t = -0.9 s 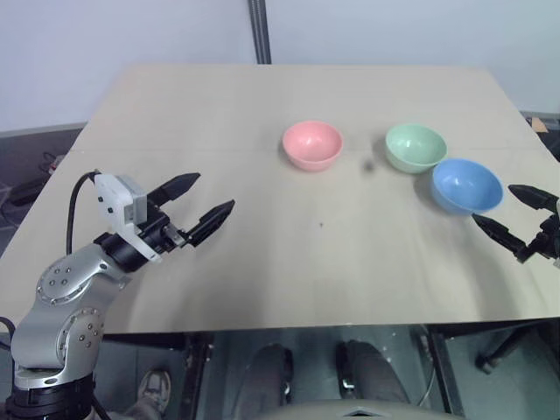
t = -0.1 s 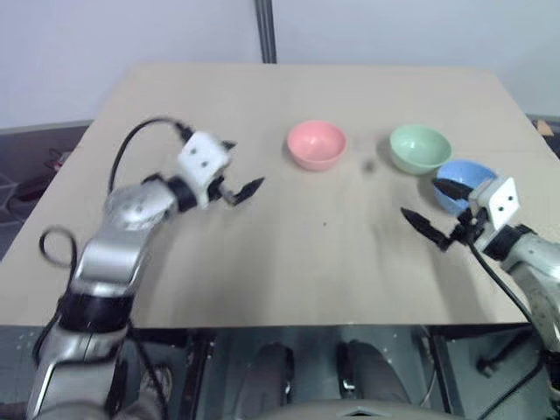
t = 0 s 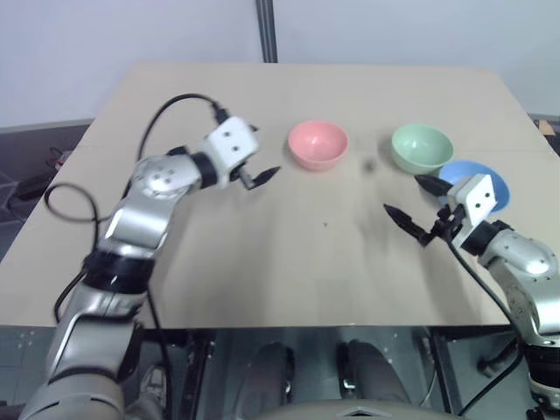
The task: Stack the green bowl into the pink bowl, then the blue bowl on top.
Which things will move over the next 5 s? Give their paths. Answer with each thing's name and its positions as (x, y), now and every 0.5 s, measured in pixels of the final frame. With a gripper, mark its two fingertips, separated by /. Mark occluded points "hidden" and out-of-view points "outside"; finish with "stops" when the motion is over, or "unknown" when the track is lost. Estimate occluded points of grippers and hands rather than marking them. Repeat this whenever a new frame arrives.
pink bowl: (318, 145) (322, 143) (321, 145) (324, 154) (328, 154) (332, 155) (342, 191) (340, 199) (338, 199) stops
green bowl: (422, 149) (429, 148) (427, 148) (427, 148) (427, 148) (427, 148) (427, 148) (424, 145) (422, 139) (421, 133) (352, 183)
left gripper: (259, 129)/(281, 167) (302, 146)/(312, 187) (321, 166)/(317, 184) (331, 192)/(326, 205) (330, 184)/(325, 196) (329, 175)/(324, 186) (335, 207)/(320, 231) (319, 205)/(306, 243) (285, 196)/(289, 233) (251, 187)/(272, 223) (248, 186)/(271, 219)
right gripper: (414, 177)/(383, 205) (411, 184)/(375, 207) (433, 202)/(393, 222) (449, 208)/(408, 227) (450, 209)/(408, 228) (450, 211)/(408, 230) (450, 211)/(408, 230) (441, 196)/(406, 214) (427, 172)/(404, 187) (412, 148)/(401, 159) (351, 185)/(345, 206)

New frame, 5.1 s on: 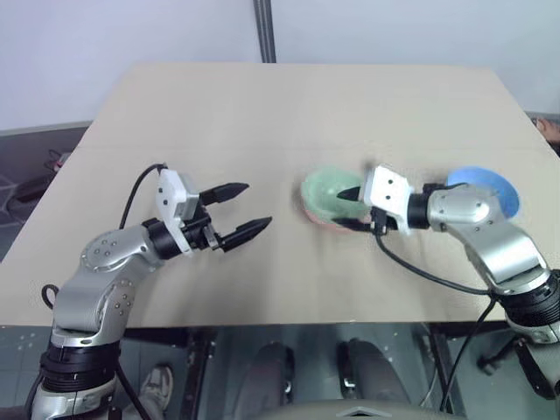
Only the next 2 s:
green bowl: (335, 196) (342, 198) (337, 192) (337, 192) (340, 186)
blue bowl: (482, 195) (486, 200) (493, 193) (380, 144) (343, 178)
left gripper: (249, 186)/(272, 218) (265, 184)/(285, 218) (270, 179)/(284, 220) (263, 179)/(281, 217) (256, 186)/(279, 222)
right gripper: (336, 195)/(332, 220) (448, 155)/(414, 181) (472, 192)/(459, 201) (368, 167)/(350, 175) (346, 171)/(332, 199)

